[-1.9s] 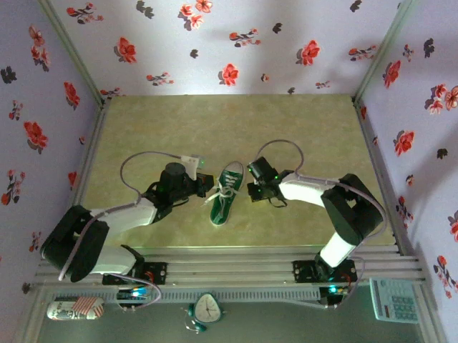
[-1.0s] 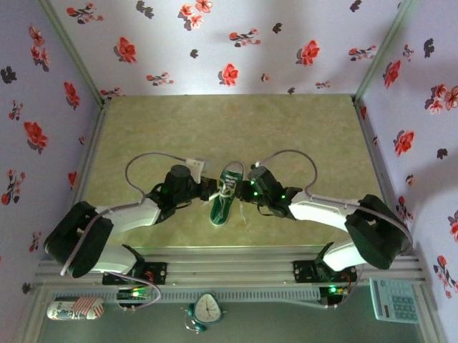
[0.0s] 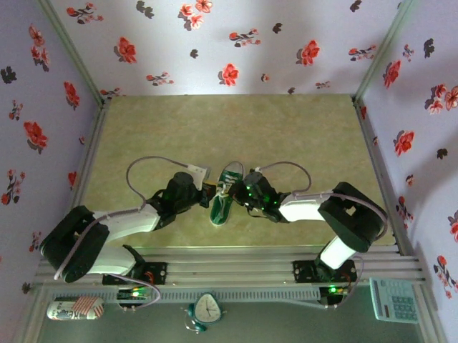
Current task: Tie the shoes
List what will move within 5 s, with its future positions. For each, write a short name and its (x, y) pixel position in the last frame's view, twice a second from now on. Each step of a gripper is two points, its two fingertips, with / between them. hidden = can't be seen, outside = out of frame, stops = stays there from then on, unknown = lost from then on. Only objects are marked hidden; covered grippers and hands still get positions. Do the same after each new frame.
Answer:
robot's left gripper: (216, 185)/(216, 185) (214, 184)/(214, 184) (208, 183)/(216, 185) (203, 184)/(209, 187) (216, 188)/(224, 198) (212, 171)/(220, 177) (229, 174)/(232, 180) (231, 182)/(233, 187) (224, 185)/(227, 191) (204, 175)/(219, 187) (203, 202)/(223, 220)
robot's right gripper: (230, 190)/(230, 191) (235, 191)/(235, 191) (233, 191)/(234, 191) (231, 187)/(231, 187) (232, 187)/(232, 188) (233, 190)/(233, 190) (233, 189)/(233, 189) (235, 187)/(236, 187) (236, 193)/(236, 193) (235, 193)/(242, 192) (254, 179)/(262, 179)

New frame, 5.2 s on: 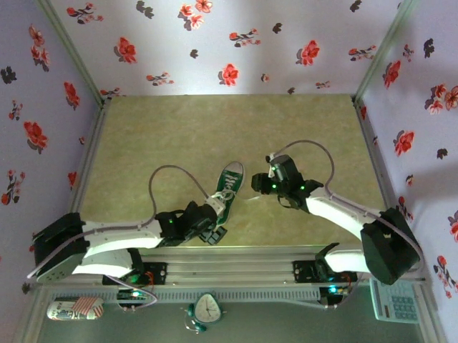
green sneaker with white laces: (227, 194) (225, 189) (222, 186) stops
robot's left gripper: (202, 209)/(222, 226) (182, 200)/(206, 209) (163, 193)/(189, 195) (174, 190)/(191, 190) (190, 194)/(204, 192) (209, 193)/(217, 190) (210, 191)/(217, 188) (210, 189)/(216, 186) (212, 188)/(217, 185) (214, 184)/(215, 184) (212, 181)/(213, 181)
robot's right gripper: (254, 180)/(262, 181) (255, 182)/(263, 183) (250, 187)/(257, 186) (242, 189)/(247, 188) (239, 194)/(244, 192) (255, 191)/(261, 190) (260, 191)/(265, 190) (260, 193)/(266, 192) (261, 193)/(266, 192) (261, 193)/(266, 193) (256, 201)/(262, 199)

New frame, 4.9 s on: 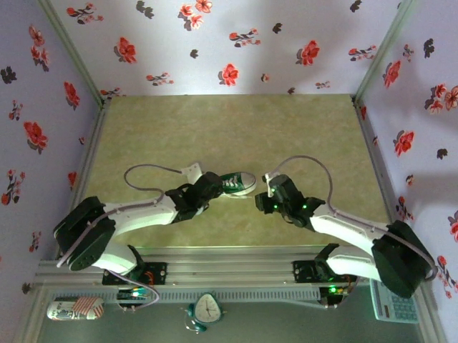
robot's left gripper: (213, 181)/(213, 180) (210, 184)/(211, 184) (211, 184)/(211, 184) (211, 185)/(212, 184) (211, 186)/(211, 185) (210, 189)/(211, 188) (210, 192)/(211, 192) stops
robot's right gripper: (258, 198)/(264, 196) (257, 199)/(262, 197) (253, 191)/(258, 190) (248, 193)/(252, 192) (228, 213)/(233, 212) (231, 190)/(236, 190) (222, 188)/(226, 190) (216, 187)/(220, 188) (214, 186)/(218, 188) (213, 185)/(216, 187) (215, 186)/(215, 186)

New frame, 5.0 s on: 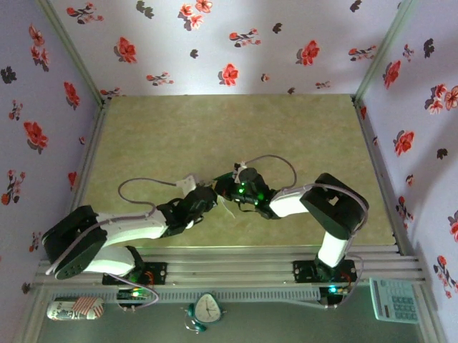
robot's left gripper: (211, 192)/(213, 191) (202, 191)/(204, 191) (198, 198)/(200, 197) (195, 195)/(200, 193) (182, 179)/(193, 176) (199, 169)/(210, 173) (211, 175)/(220, 181) (211, 180)/(219, 186) (213, 184)/(217, 186) (216, 187)/(217, 188) (217, 187)/(218, 187)
robot's right gripper: (214, 186)/(215, 186) (218, 187)/(219, 187) (220, 187)/(220, 187) (220, 186)/(220, 186) (222, 185)/(223, 185) (221, 183)/(221, 183) (221, 182)/(222, 182) (222, 183)/(222, 183) (222, 182)/(222, 182) (223, 182)/(223, 182) (227, 183)/(234, 180)

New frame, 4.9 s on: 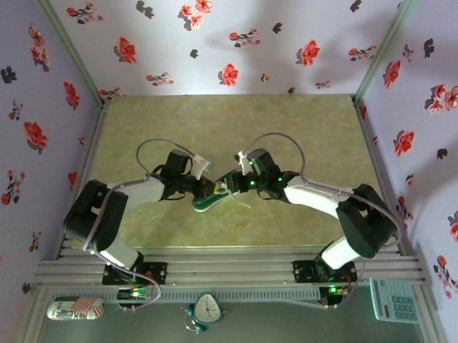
robot's left gripper: (217, 187)/(218, 187) (218, 188)/(219, 188) (218, 188)/(219, 188) (218, 188)/(219, 188) (219, 188)/(219, 188) (218, 188)/(219, 188) (213, 185)/(221, 189) (209, 183)/(219, 187) (206, 179)/(218, 183) (194, 176)/(208, 179) (197, 177)/(211, 180)
robot's right gripper: (227, 181)/(234, 179) (227, 190)/(235, 186) (222, 189)/(232, 185) (225, 188)/(231, 186) (226, 189)/(228, 188) (223, 188)/(224, 188) (220, 187)/(220, 187) (222, 187)/(222, 187) (225, 186)/(229, 187) (225, 192)/(230, 192) (221, 192)/(229, 192)

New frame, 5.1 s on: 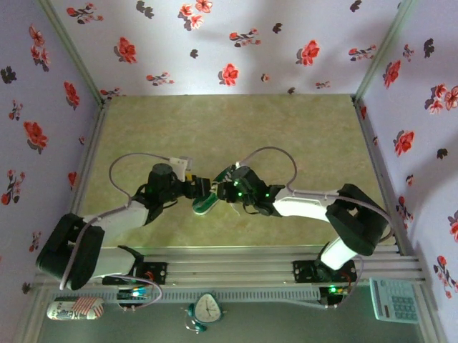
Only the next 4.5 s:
robot's left gripper: (196, 177)/(211, 180) (195, 175)/(209, 178) (195, 175)/(209, 178) (197, 179)/(210, 182) (201, 184)/(210, 186) (207, 187)/(212, 188) (212, 189)/(214, 189) stops
robot's right gripper: (219, 190)/(227, 190) (219, 190)/(224, 191) (222, 190)/(222, 190) (227, 188)/(227, 188) (229, 187)/(229, 187) (228, 186)/(229, 186) (229, 185)/(233, 184) (232, 186)/(239, 187) (225, 190)/(232, 193) (239, 190)/(243, 191)

